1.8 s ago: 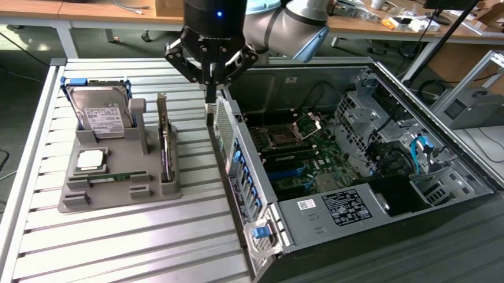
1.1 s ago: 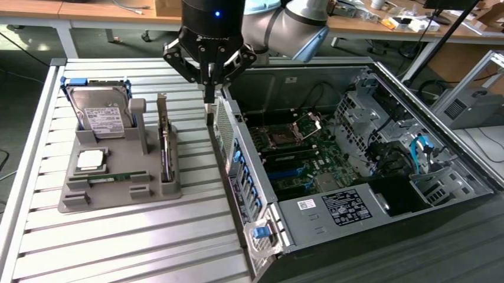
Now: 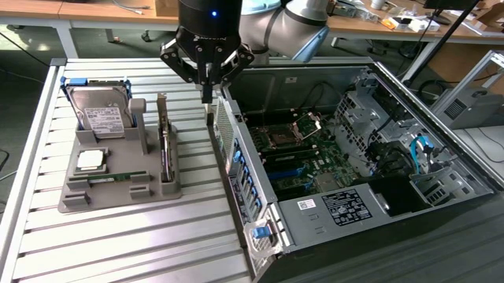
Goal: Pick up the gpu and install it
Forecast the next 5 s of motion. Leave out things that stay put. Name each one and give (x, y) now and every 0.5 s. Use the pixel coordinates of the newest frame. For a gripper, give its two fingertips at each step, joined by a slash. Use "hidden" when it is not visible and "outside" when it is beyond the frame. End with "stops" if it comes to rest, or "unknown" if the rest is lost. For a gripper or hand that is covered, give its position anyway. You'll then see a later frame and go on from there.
gripper: (207, 100)/(206, 100) (206, 100)/(205, 100) (204, 100)/(204, 100) (203, 100)/(203, 100) (202, 100)/(202, 100) (201, 100)/(200, 100) (200, 100)/(199, 100) (198, 100)/(198, 100) (197, 100)/(196, 100) (194, 100)/(194, 100) (191, 101)/(191, 101)

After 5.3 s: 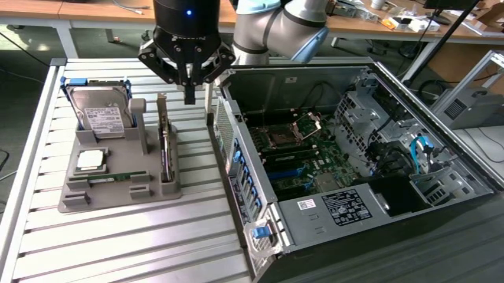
gripper: (190, 101)/(189, 101) (188, 101)/(188, 101) (187, 101)/(186, 101) (186, 101)/(185, 101) (184, 101)/(184, 101) (183, 101)/(183, 101) (181, 101)/(181, 101) (178, 101)/(178, 101) (176, 101)/(176, 102) (174, 102)/(174, 102) (172, 102)/(172, 102)

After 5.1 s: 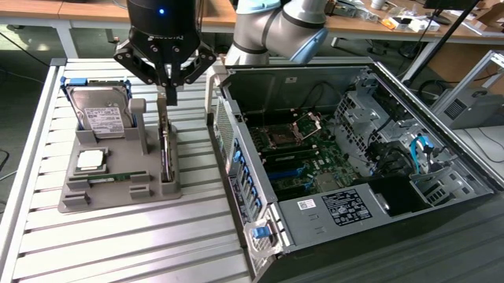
gripper: (171, 102)/(171, 102) (168, 102)/(168, 102) (165, 102)/(164, 102) (162, 102)/(161, 102) (159, 103)/(158, 103) (157, 103)/(157, 103) (157, 103)/(157, 103) (157, 103)/(157, 103) (162, 103)/(152, 103) (170, 102)/(144, 102) (170, 102)/(144, 102)

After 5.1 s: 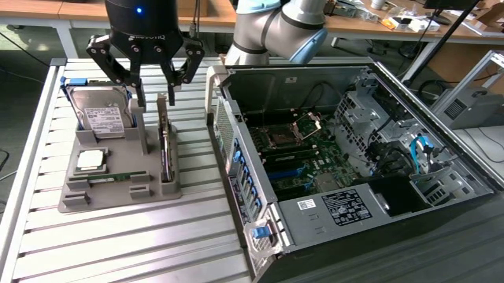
gripper: (170, 102)/(144, 102) (170, 102)/(144, 103) (170, 103)/(144, 104) (170, 104)/(144, 105) (170, 104)/(144, 105) (168, 111)/(142, 112) stops

